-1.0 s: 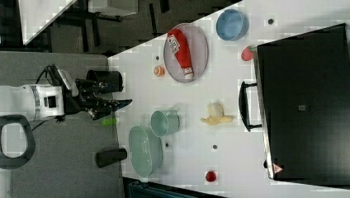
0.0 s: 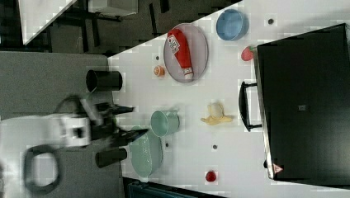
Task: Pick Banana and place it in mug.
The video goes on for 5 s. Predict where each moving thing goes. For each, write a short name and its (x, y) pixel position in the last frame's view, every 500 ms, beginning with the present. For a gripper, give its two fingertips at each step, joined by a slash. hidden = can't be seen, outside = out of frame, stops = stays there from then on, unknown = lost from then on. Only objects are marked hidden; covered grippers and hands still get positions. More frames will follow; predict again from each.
peeled yellow toy banana: (217, 114) (217, 114) (217, 114) (216, 110) (210, 106) (175, 103) (140, 101) (133, 113) (140, 117) (148, 122) (154, 124)
black robot gripper: (135, 109)/(148, 130) (173, 114)/(184, 126) (209, 118)/(218, 123) (211, 116)/(218, 119) (209, 114)/(212, 115) (175, 112)/(179, 113) (142, 111)/(146, 112) (136, 120)/(139, 122) (143, 125)/(145, 126) (149, 129)/(152, 130) (148, 127)/(152, 131)

